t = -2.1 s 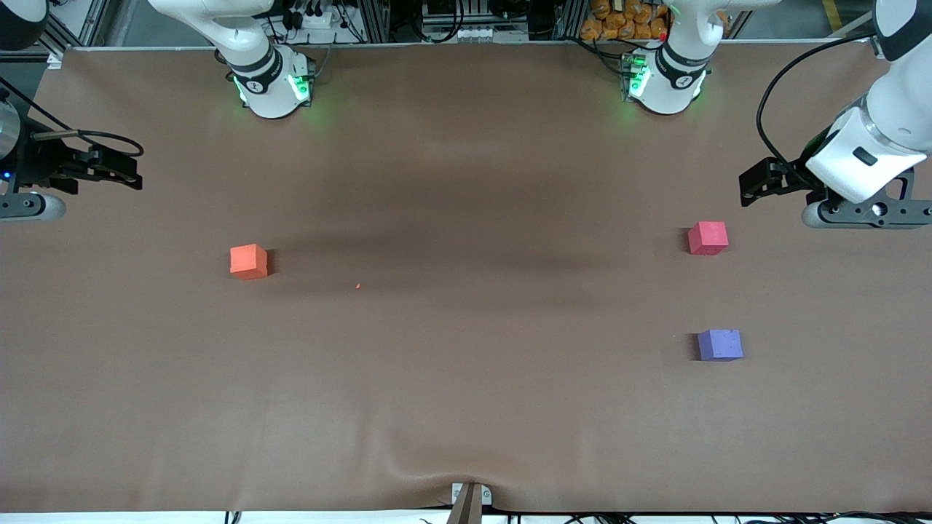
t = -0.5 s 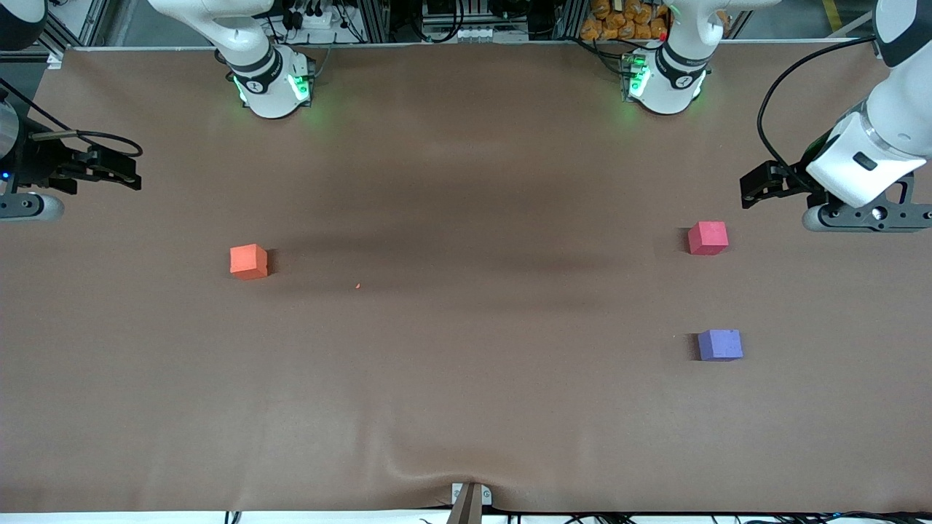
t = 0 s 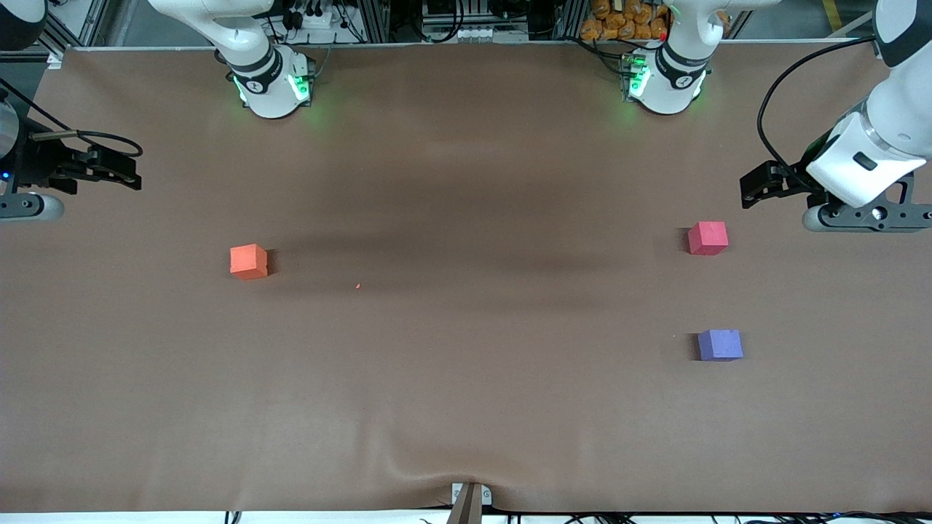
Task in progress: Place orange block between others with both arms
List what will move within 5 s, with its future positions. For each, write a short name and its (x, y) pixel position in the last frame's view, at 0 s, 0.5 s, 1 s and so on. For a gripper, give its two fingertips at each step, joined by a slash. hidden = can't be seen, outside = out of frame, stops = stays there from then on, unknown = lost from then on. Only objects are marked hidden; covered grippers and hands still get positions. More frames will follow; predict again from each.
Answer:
robot's right gripper: (80, 188)/(138, 184) (80, 188)/(139, 184) (81, 188)/(139, 184) (88, 190)/(146, 185) (122, 218)/(174, 213) (165, 267)/(211, 263) (203, 286)/(242, 282) (211, 278)/(249, 273) (220, 267)/(257, 262) (224, 265)/(260, 260) (234, 265)/(254, 262)

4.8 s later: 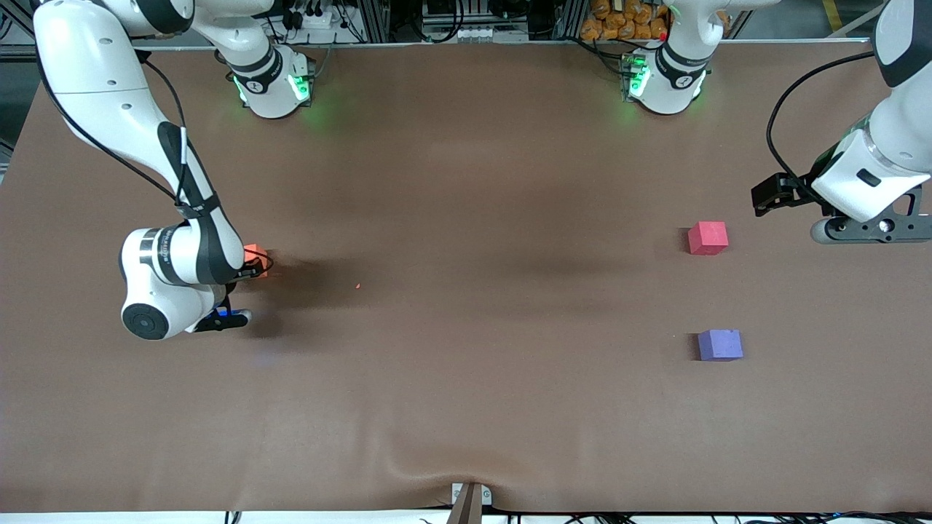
orange block: (249, 262) (269, 281) (370, 279) (427, 266) (464, 249) (484, 236) stops
robot's left gripper: (759, 212)/(820, 211) (760, 212)/(821, 211) (759, 212)/(819, 211) (759, 212)/(819, 211) (759, 213)/(820, 211) (757, 214)/(818, 213) (757, 214)/(818, 213) (757, 215)/(817, 213) (737, 223)/(794, 223) (679, 238)/(733, 243) (597, 237)/(647, 243)
robot's right gripper: (232, 263)/(256, 260) (248, 282)/(268, 278) (356, 276)/(375, 275) (414, 264)/(432, 265) (449, 243)/(468, 246) (470, 231)/(491, 233) (468, 229)/(497, 232) (457, 244)/(491, 249) (386, 264)/(423, 269) (276, 266)/(317, 273) (177, 255)/(225, 256)

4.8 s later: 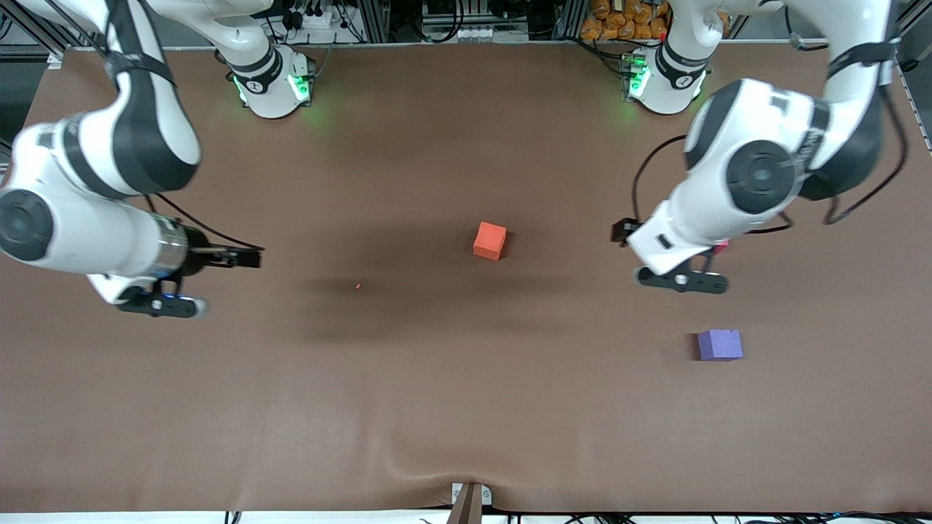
orange block: (489, 242) (489, 242) (489, 242) (489, 242) (489, 242) (489, 242) (489, 242) (489, 242) (494, 247) (526, 281) (599, 312)
robot's left gripper: (624, 242)/(675, 247) (553, 225)/(599, 231) (502, 220)/(544, 225) (480, 225)/(521, 230) (474, 232)/(513, 238) (472, 226)/(509, 232) (473, 225)/(510, 231) (477, 228)/(507, 231) (482, 235)/(505, 234) (509, 266)/(531, 262) (585, 303)/(605, 293)
robot's right gripper: (209, 257)/(255, 261) (124, 237)/(174, 234) (102, 233)/(154, 229) (114, 232)/(165, 226) (106, 232)/(157, 225) stops

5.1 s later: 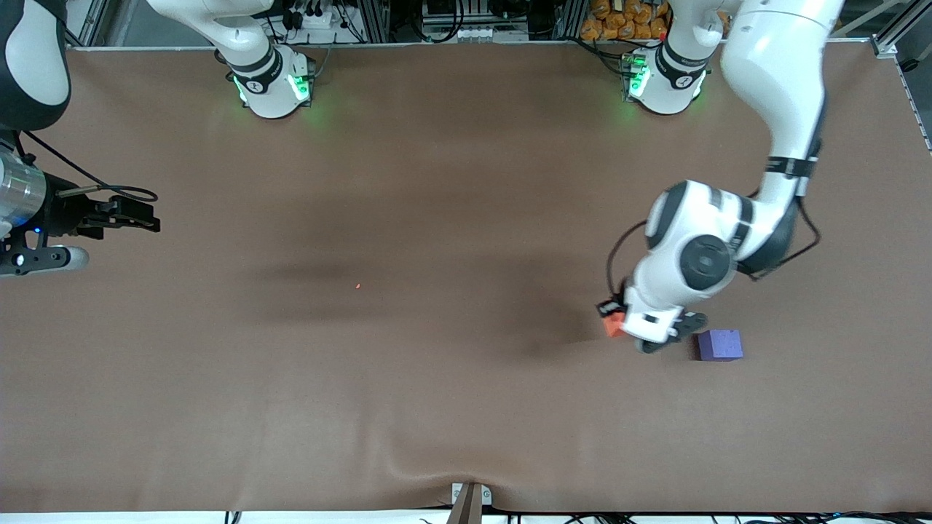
orange block: (622, 320) (688, 315) (718, 302) (724, 292) (722, 287) stops
robot's left gripper: (606, 308)/(627, 298) (677, 309)/(698, 300) (707, 291)/(729, 285) (710, 281)/(733, 275) (713, 277)/(735, 270) (705, 280)/(726, 273) (703, 279)/(724, 272) (696, 287)/(734, 276) (719, 292)/(763, 280) (740, 265)/(791, 253) (754, 199)/(814, 196)

